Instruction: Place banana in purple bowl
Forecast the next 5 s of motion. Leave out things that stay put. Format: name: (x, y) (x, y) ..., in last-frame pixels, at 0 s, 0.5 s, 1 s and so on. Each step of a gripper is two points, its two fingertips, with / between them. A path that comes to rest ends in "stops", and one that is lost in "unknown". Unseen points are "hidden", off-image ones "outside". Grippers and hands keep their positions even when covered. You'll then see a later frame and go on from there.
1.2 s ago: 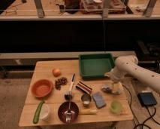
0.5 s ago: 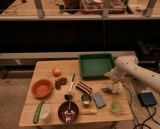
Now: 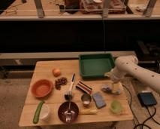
yellow banana: (88, 112) (88, 112) (88, 112) (88, 112) (88, 112) (88, 112) (88, 112) (88, 112) (88, 112) (88, 113) (88, 115)
robot's right gripper: (112, 90)/(105, 76) (112, 90)/(105, 76) (111, 93)/(104, 78) (113, 110)/(105, 92) (113, 113)/(105, 94) (103, 113)/(96, 94) (101, 116)/(96, 97) (99, 120)/(95, 100) (93, 122)/(88, 103) (91, 122)/(88, 107) (92, 116)/(91, 111)

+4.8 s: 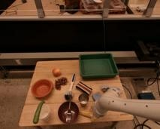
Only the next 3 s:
yellow banana: (88, 115) (88, 115) (85, 111) (79, 109) (73, 110) (73, 111) (70, 112)
metal fork: (69, 112) (69, 112) (69, 112) (69, 112) (70, 111) (71, 109) (68, 110)
robot's right gripper: (91, 119)/(89, 110) (93, 114)/(92, 112) (94, 109)/(94, 107) (85, 106)/(84, 103) (79, 110)/(76, 102) (83, 114)/(75, 97) (83, 114)/(75, 97)

